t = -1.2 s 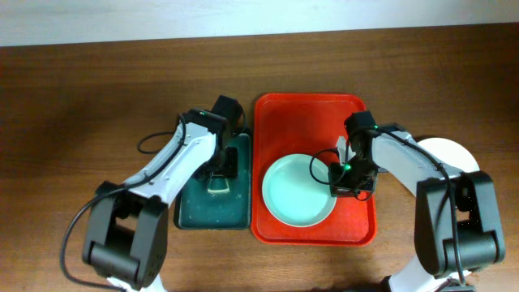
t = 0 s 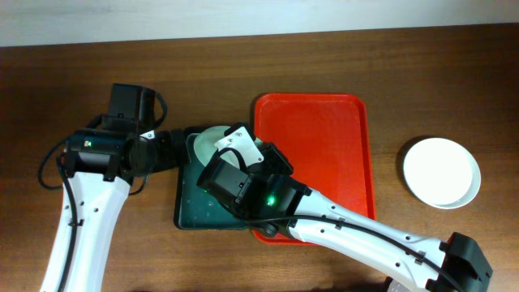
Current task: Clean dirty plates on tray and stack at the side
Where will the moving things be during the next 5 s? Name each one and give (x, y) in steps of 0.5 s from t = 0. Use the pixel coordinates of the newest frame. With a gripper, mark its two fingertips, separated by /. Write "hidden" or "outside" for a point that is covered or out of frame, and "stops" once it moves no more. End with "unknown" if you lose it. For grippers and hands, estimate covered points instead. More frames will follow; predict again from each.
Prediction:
pale green plate: (217, 147) (217, 146) (229, 133) (317, 149) (405, 165) (440, 171) stops
robot's left gripper: (135, 164)/(181, 151) (136, 164)/(181, 151) (135, 164)/(181, 151) (135, 164)/(180, 151) (135, 164)/(180, 151) (135, 164)/(180, 151) (135, 164)/(180, 151) (135, 163)/(180, 151) (135, 163)/(180, 151) (120, 160)/(169, 155) (142, 183)/(184, 183)
robot's right gripper: (265, 145)/(265, 144) (265, 144)/(266, 144) (278, 136)/(278, 136) (460, 158)/(460, 159) (451, 182)/(462, 203) (364, 199)/(403, 191) (373, 206)/(424, 187) (352, 178)/(395, 164) (348, 182)/(389, 169) stops

